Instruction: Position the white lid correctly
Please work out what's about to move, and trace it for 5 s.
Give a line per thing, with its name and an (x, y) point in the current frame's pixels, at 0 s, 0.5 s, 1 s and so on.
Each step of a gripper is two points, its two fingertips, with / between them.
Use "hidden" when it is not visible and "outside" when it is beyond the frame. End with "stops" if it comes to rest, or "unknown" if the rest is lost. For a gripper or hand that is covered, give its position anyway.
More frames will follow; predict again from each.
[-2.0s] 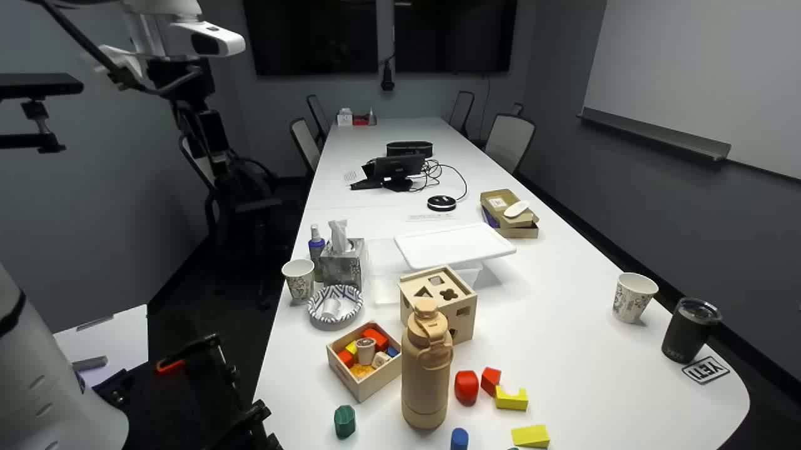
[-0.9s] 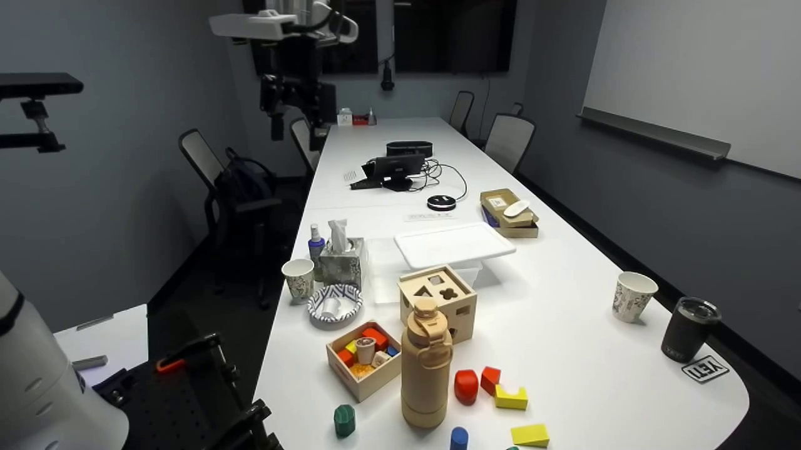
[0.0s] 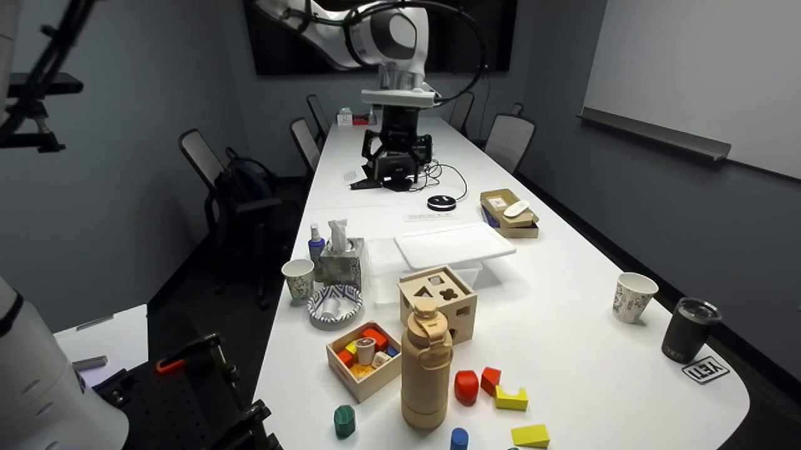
white plastic lid: (454, 245) (454, 245) (454, 245) (454, 245) (454, 245) (450, 245) (438, 248) stops
gripper: (415, 183)/(377, 179) (436, 198)/(403, 193) (439, 226)/(409, 222) (433, 251)/(403, 245) (427, 259)/(397, 253) (414, 273)/(385, 265) (396, 273)/(367, 264) (388, 273)/(358, 263) (384, 262)/(354, 251) (393, 246)/(363, 239) (401, 250)/(371, 245)

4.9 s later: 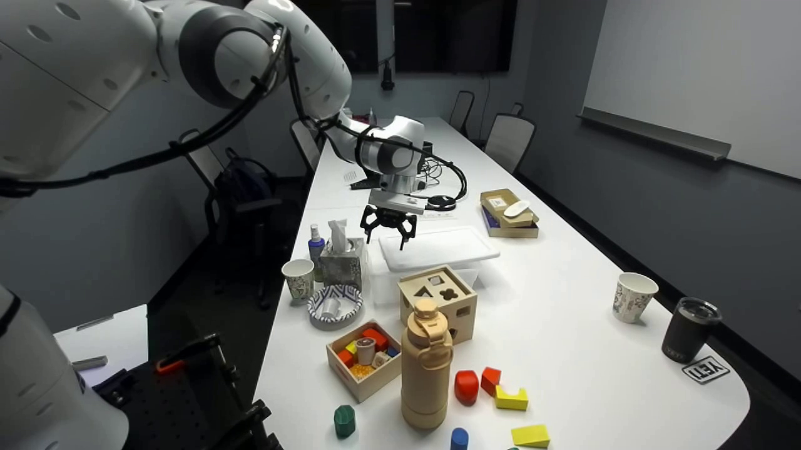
gripper: (400, 248)/(370, 243) (404, 257)/(374, 251) (400, 261)/(371, 253) (395, 263)/(366, 255) (393, 260)/(364, 253) (398, 253)/(369, 247) (400, 259)/(372, 253) (394, 264)/(365, 256) (387, 266)/(358, 258) (383, 267)/(355, 258) (374, 265)/(347, 253)

